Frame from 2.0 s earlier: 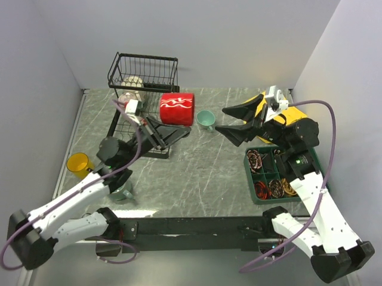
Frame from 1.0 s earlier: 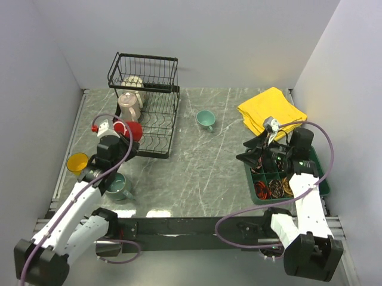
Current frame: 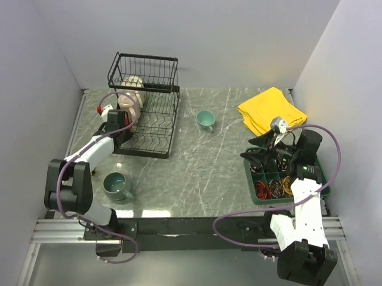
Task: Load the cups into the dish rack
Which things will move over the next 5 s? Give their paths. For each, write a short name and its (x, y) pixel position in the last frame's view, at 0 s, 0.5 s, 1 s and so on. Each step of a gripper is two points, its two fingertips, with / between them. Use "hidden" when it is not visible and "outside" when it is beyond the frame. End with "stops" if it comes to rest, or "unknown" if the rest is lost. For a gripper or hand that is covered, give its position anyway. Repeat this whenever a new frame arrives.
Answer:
yellow mug with black handle: (81, 166) (81, 166) (81, 166) (81, 166) (81, 166) (81, 166) (81, 166) (81, 166) (81, 161) (86, 138) (110, 121)
robot's left gripper: (126, 136)/(127, 135) (124, 138)/(130, 135) (115, 135)/(130, 126) (97, 145)/(113, 132) (84, 153)/(98, 137) (81, 162)/(93, 145) (79, 163)/(87, 148) (79, 162)/(82, 156) (80, 160)/(80, 159) (66, 133)/(67, 132) (121, 110)/(121, 110)
robot's right gripper: (241, 153)/(248, 141) (241, 153)/(249, 140) (241, 153)/(249, 140) (242, 153)/(250, 141) (242, 153)/(250, 141) (244, 152)/(252, 141) (246, 151)/(254, 140) (247, 151)/(255, 140) (246, 152)/(255, 140) (246, 153)/(254, 140) (227, 151)/(228, 135)

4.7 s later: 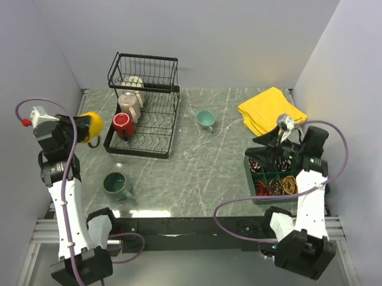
yellow mug with black handle: (88, 127) (129, 116) (167, 105) (172, 100) (170, 100) (171, 109) (166, 113) (154, 117) (148, 117) (149, 119) (150, 121)
robot's left gripper: (89, 117)/(89, 116) (134, 104)/(134, 103) (164, 97)/(164, 96) (167, 93)/(167, 92) (164, 91)/(163, 91) (161, 111)/(158, 105) (139, 144)/(141, 137) (119, 161)/(123, 154) (116, 165)/(122, 156) stops
robot's right gripper: (245, 152)/(252, 139) (206, 156)/(204, 141) (176, 123)/(178, 115) (172, 119)/(174, 115) (169, 118)/(169, 117) (171, 127)/(171, 126) (172, 126)/(173, 125) (158, 132)/(160, 130) (156, 126)/(157, 124) (158, 128)/(159, 126) (160, 131)/(161, 129)

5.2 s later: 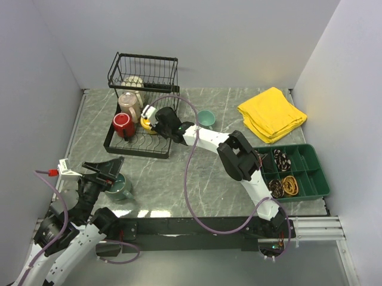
yellow mug with black handle: (151, 121) (153, 120) (153, 118) (155, 116) (151, 113) (150, 112) (152, 111) (152, 111) (152, 107) stops
robot's left gripper: (115, 165)/(122, 156) (115, 165)/(122, 157) (115, 165)/(122, 157) (114, 166)/(121, 158) (114, 167)/(122, 158) (115, 167)/(124, 158) (117, 167)/(127, 158) (118, 168)/(127, 158) (118, 168)/(127, 158) (120, 173)/(130, 160) (117, 181)/(131, 165)
robot's right gripper: (161, 130)/(162, 128) (158, 128)/(164, 120) (158, 131)/(162, 120) (152, 133)/(152, 131) (156, 125)/(156, 125) (157, 114)/(157, 113) (153, 129)/(154, 126) (148, 118)/(149, 115) (147, 112)/(149, 109) (151, 124)/(153, 117) (160, 135)/(163, 117)

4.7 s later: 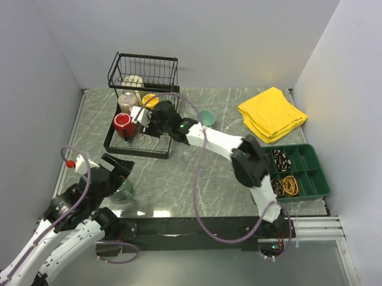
large round teal mug: (118, 186) (118, 186) (118, 186) (116, 185) (115, 180) (130, 162) (156, 130) (165, 113) (166, 104) (165, 110) (164, 116)
robot's left gripper: (120, 177)/(132, 163) (118, 180)/(133, 164) (113, 180)/(127, 164) (113, 181)/(121, 172) (117, 173)/(119, 171) (131, 153)/(131, 151) (160, 115)/(160, 113) (170, 98)/(170, 97) (164, 90)/(163, 88) (160, 106)/(155, 97) (138, 137)/(139, 127)
robot's right gripper: (148, 130)/(151, 119) (177, 154)/(179, 133) (205, 162)/(209, 143) (207, 165)/(211, 148) (208, 166)/(211, 148) (203, 166)/(203, 149) (181, 151)/(183, 140) (172, 135)/(177, 133) (166, 125)/(166, 125) (167, 132)/(167, 132) (169, 134)/(170, 134)

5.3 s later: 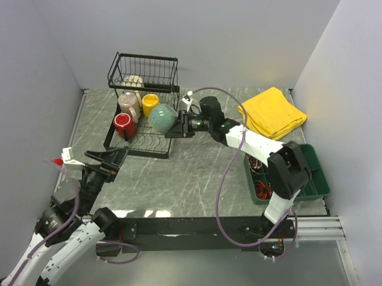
large round teal mug: (163, 119) (154, 121) (149, 125) (148, 125) (148, 124) (152, 123) stops
robot's left gripper: (123, 156)/(128, 146) (114, 171)/(120, 160) (113, 174)/(120, 162) (112, 175)/(120, 163) (112, 175)/(120, 163) (114, 176)/(121, 163) (114, 176)/(121, 163) (118, 174)/(126, 163) (137, 165)/(148, 158) (148, 165)/(160, 159) (150, 166)/(160, 160)
robot's right gripper: (165, 136)/(167, 136) (161, 138)/(164, 137) (154, 135)/(157, 133) (157, 133)/(159, 131) (156, 132)/(159, 130) (163, 131)/(167, 125) (164, 128)/(170, 121) (163, 130)/(173, 118) (185, 126)/(194, 111) (210, 115)/(220, 112) (209, 114)/(220, 114)

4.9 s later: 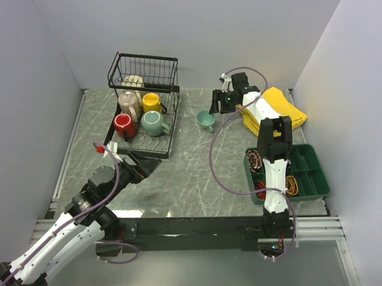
small mint green cup: (206, 120) (206, 119) (205, 122) (206, 102) (211, 93) (210, 95) (206, 97) (206, 100) (208, 100) (202, 99) (195, 97)
robot's left gripper: (149, 166)/(160, 160) (154, 166)/(163, 160) (161, 164)/(168, 157) (186, 143)/(189, 137) (209, 114)/(208, 113) (218, 115)/(219, 114) (220, 117)/(223, 116) (217, 119)/(220, 118) (217, 118)/(219, 118) (215, 118)/(215, 118) (192, 116)/(192, 115)
robot's right gripper: (209, 114)/(220, 113) (209, 119)/(213, 118) (210, 121)/(210, 121) (210, 96)/(210, 96) (213, 90)/(213, 90) (207, 98)/(207, 98) (207, 98)/(207, 98) (207, 100)/(207, 100) (209, 100)/(209, 100) (208, 103)/(206, 102) (207, 118)/(205, 112)

